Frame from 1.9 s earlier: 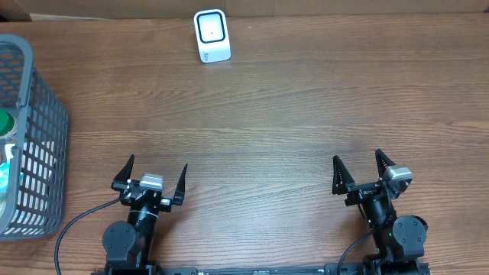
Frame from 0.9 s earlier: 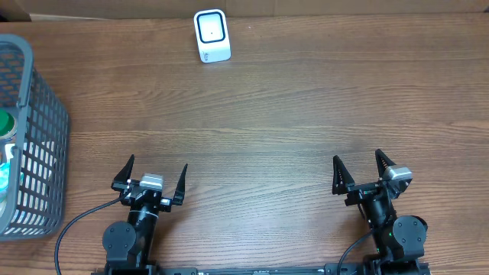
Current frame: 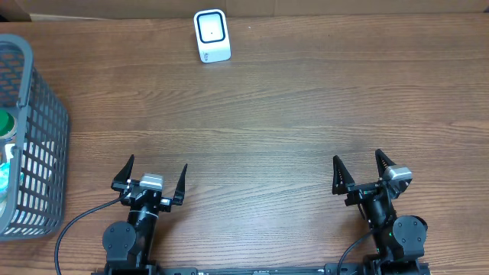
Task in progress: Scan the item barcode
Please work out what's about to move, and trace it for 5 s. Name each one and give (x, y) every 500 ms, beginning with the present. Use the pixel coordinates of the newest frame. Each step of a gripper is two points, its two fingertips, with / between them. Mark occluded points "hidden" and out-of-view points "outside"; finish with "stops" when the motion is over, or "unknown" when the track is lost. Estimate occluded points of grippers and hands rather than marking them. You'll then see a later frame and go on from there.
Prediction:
robot's left gripper: (136, 157)/(178, 165) (136, 158)/(178, 165) (125, 139)/(172, 149) (128, 91)/(174, 96) (71, 76)/(118, 61) outside outside outside outside/(3, 179) (0, 190)/(1, 190) outside

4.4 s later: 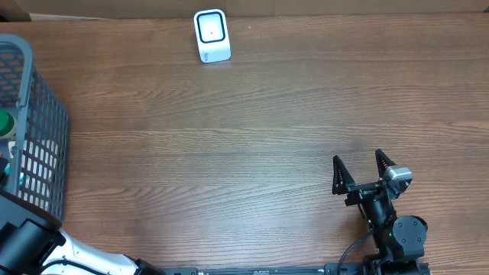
small teal tissue pack: (8, 174) (4, 173) (3, 175) (3, 176) hidden hidden hidden (130, 63) (187, 103) (216, 132) (216, 147)
robot's left gripper: (0, 190)/(0, 190) outside outside outside/(13, 163) (6, 185)/(15, 175) outside outside (103, 68)/(112, 65) (183, 113)/(190, 112) (208, 140)/(218, 139) (201, 135)/(222, 132)

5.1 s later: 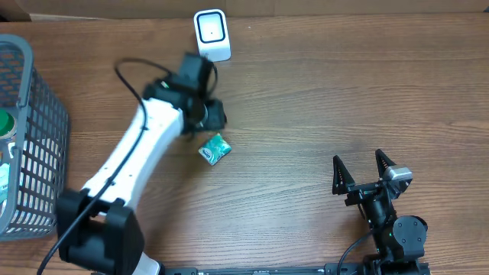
crinkled teal packet: (2, 183) (2, 183) (2, 183) (2, 183) (2, 183) (2, 183) (2, 183) hidden hidden hidden (72, 75)
robot's left gripper: (195, 122)/(217, 119) (37, 93)/(71, 71) outside outside outside outside/(1, 176) outside outside outside outside (79, 69)/(79, 68)

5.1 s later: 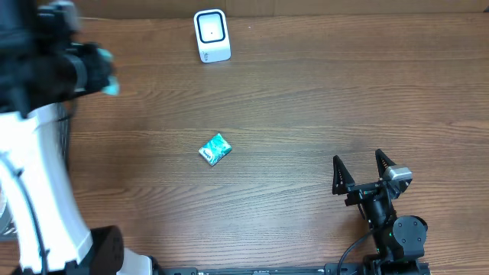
crinkled teal packet: (105, 72) (186, 121) (193, 142) stops
robot's left gripper: (110, 73)/(110, 73) (194, 121)/(194, 121) (190, 130)/(212, 134) (144, 81)/(186, 79) outside outside outside outside outside outside outside

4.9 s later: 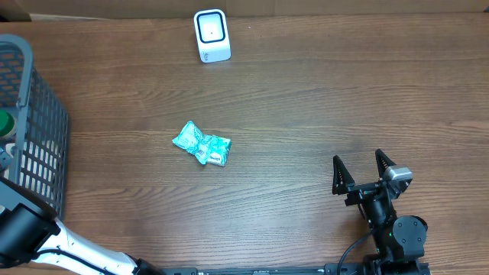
orange tissue pack: hidden hidden hidden (96, 83) (199, 117) (222, 134) (245, 150) (252, 155) (255, 157) stops
robot's left gripper: outside outside outside (111, 100)/(111, 100) (192, 131)/(192, 131) (203, 139)/(207, 139) (203, 139)/(217, 140) (206, 135)/(217, 136) (206, 132)/(218, 133) (156, 71)/(187, 73) outside/(21, 71)

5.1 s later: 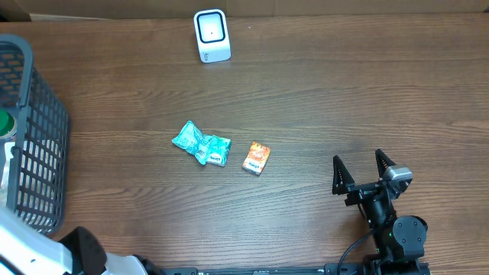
robot's left gripper: outside outside outside outside outside outside outside/(10, 115) outside/(11, 121) outside/(7, 122) outside outside

